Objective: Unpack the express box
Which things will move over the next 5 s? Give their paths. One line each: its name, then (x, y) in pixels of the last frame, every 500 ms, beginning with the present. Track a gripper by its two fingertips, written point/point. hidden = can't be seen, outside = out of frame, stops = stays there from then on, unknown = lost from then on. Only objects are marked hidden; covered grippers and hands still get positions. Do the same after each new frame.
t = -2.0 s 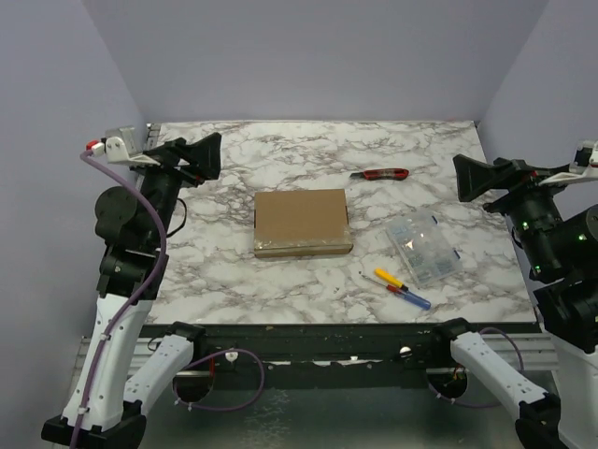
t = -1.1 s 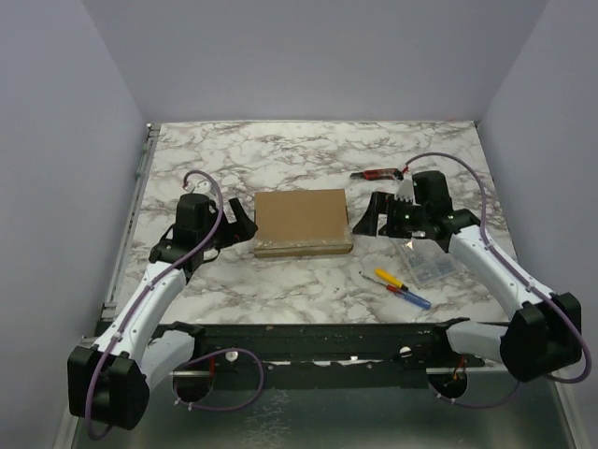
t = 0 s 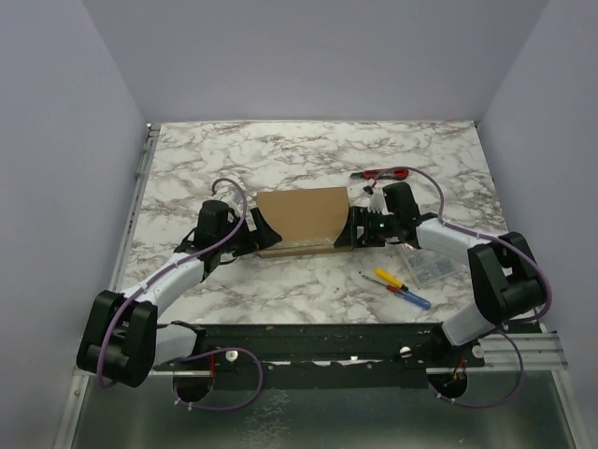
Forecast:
brown cardboard box: (305, 222) (307, 218) (310, 220) (305, 223) (288, 225) (271, 227) (269, 228) (272, 231) (274, 235) (277, 235) (291, 234)
robot's left gripper: (261, 244)/(281, 237) (262, 233)/(280, 225) (264, 232)/(279, 220) (262, 228)/(277, 216) (266, 245)/(279, 234) (268, 243)/(287, 236) (233, 220)/(257, 208) (246, 245)/(267, 235) (237, 232)/(260, 220) (237, 253)/(261, 240) (261, 268)/(277, 255)
robot's right gripper: (334, 244)/(353, 245) (340, 221)/(360, 223) (342, 206)/(363, 211) (336, 198)/(355, 203) (308, 187)/(328, 187) (317, 215)/(339, 218) (296, 219)/(309, 226) (298, 236)/(309, 241) (336, 192)/(359, 203) (390, 145)/(408, 167) (388, 165)/(403, 183)

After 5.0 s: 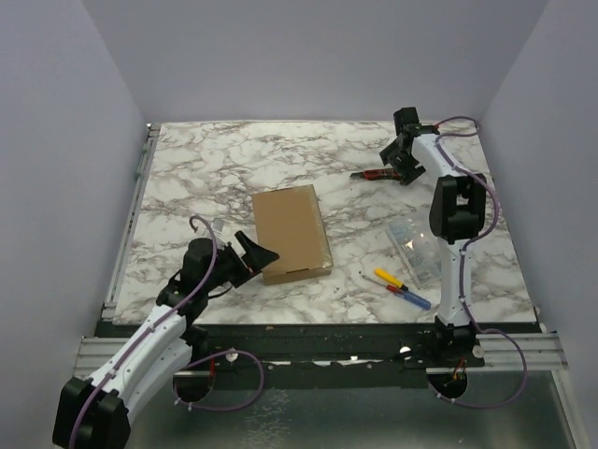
red utility knife: (380, 174) (380, 175) (378, 182) (357, 205) (337, 221) (335, 224) (335, 224) (334, 226) (333, 234) (333, 242) (334, 246)
robot's left gripper: (261, 268)/(277, 255) (258, 241)/(277, 232) (256, 235)/(276, 227) (259, 236)/(278, 226) (295, 239)/(315, 232) (321, 232)/(339, 229) (330, 231)/(341, 228) (337, 234)/(339, 233) (334, 245)/(335, 245) (332, 251)/(333, 252) (332, 253)/(332, 255)
robot's right gripper: (388, 165)/(403, 183) (389, 167)/(399, 179) (388, 179)/(396, 187) (364, 178)/(373, 183) (334, 199)/(344, 202) (332, 204)/(342, 207) (333, 204)/(343, 208) (329, 200)/(352, 207) (328, 216)/(345, 209) (325, 233)/(326, 225) (323, 234)/(323, 232)

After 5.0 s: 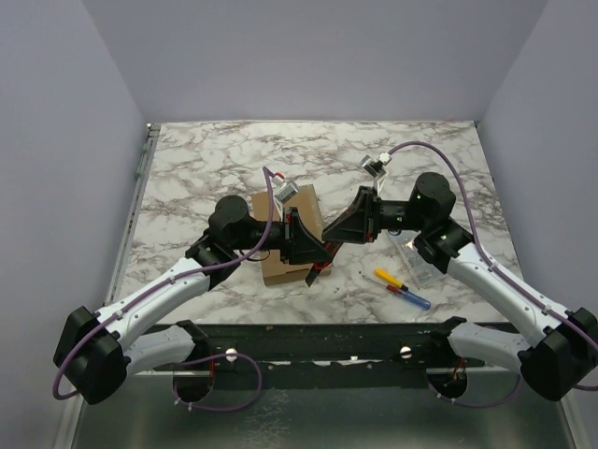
red utility knife: (333, 248) (363, 221) (357, 204) (342, 184) (327, 165) (323, 161) (319, 163) stops
robot's left gripper: (332, 253)/(332, 255) (279, 224)/(303, 231) (258, 237)/(285, 238) (278, 257)/(299, 267) (301, 258)/(313, 282) (301, 257)/(312, 279) (300, 258)/(310, 278) (299, 256)/(309, 274) (299, 255)/(309, 273) (301, 258)/(311, 278) (301, 258)/(312, 278)
robot's right gripper: (323, 235)/(323, 232) (364, 203)/(369, 203) (360, 193)/(366, 193) (331, 156)/(337, 155) (323, 151)/(329, 150) (320, 148)/(326, 148) (317, 150)/(322, 149) stops

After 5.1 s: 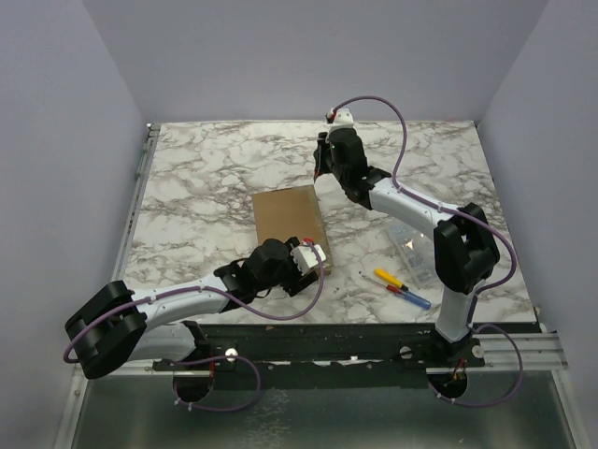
robot's left gripper: (301, 258)/(312, 278) (302, 258)/(312, 278) (301, 257)/(313, 279) (298, 234)/(317, 260) (300, 245)/(318, 272) stops
robot's right gripper: (317, 153)/(323, 152) (317, 153)/(323, 152) (317, 153)/(323, 152) (323, 143)/(329, 143) (317, 153)/(323, 152) (316, 153)/(321, 152) (316, 152)/(322, 151) (316, 152)/(322, 151) (316, 156)/(322, 155) (313, 164)/(318, 163) (318, 155)/(324, 154)

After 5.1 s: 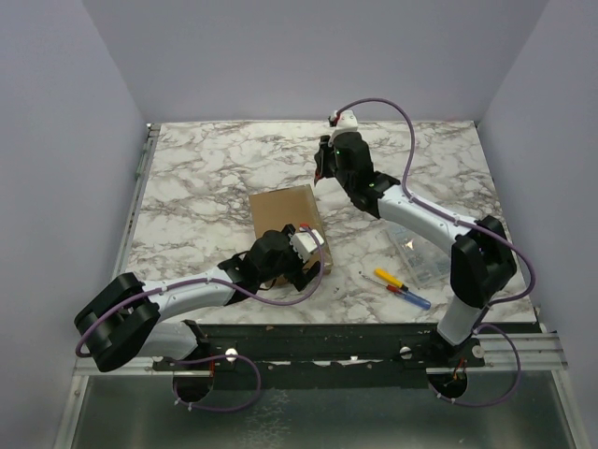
red utility knife: (320, 168) (319, 171) (318, 173) (318, 175) (318, 177) (318, 182) (320, 191) (323, 200) (326, 211) (331, 225) (338, 241)
robot's right gripper: (318, 156)/(324, 155) (315, 161)/(321, 160) (315, 161)/(321, 160) (314, 163)/(320, 162) (312, 164)/(318, 163) (314, 173)/(320, 172) (315, 183)/(321, 182) (318, 189)/(325, 188) (323, 205)/(330, 204) (328, 216)/(335, 215) (334, 233)/(341, 233)

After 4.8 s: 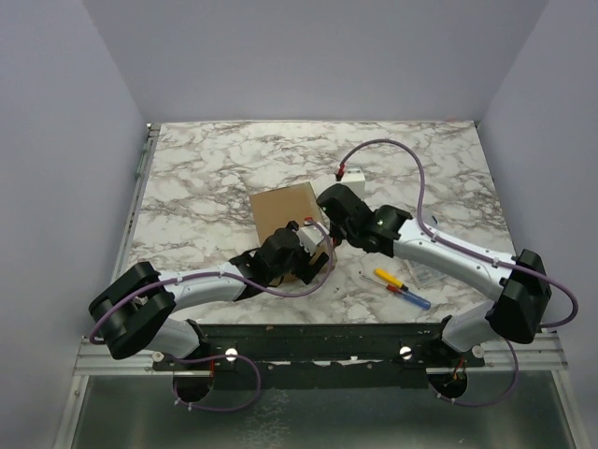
brown cardboard box: (292, 232) (296, 232) (299, 232) (297, 230) (296, 229) (297, 223) (297, 220) (292, 227) (292, 227) (293, 235) (295, 234)
red utility knife: (335, 235) (340, 247) (340, 243) (326, 203) (312, 162) (329, 165) (357, 195) (375, 236) (358, 197) (350, 219) (332, 215)
robot's left gripper: (302, 243)/(320, 263) (302, 244)/(321, 263) (304, 244)/(323, 265) (290, 238)/(315, 252) (296, 271)/(311, 272) (295, 272)/(301, 272) (235, 241)/(243, 238) (211, 207)/(232, 196) (238, 243)/(257, 228) (247, 229)/(266, 218) (244, 224)/(264, 219)
robot's right gripper: (334, 224)/(340, 224) (336, 237)/(342, 236) (343, 238)/(350, 237) (355, 182)/(361, 183) (313, 133)/(318, 134) (316, 160)/(320, 161) (354, 198)/(359, 200) (376, 225)/(381, 227) (358, 179)/(364, 179) (350, 210)/(356, 210) (326, 201)/(332, 199)

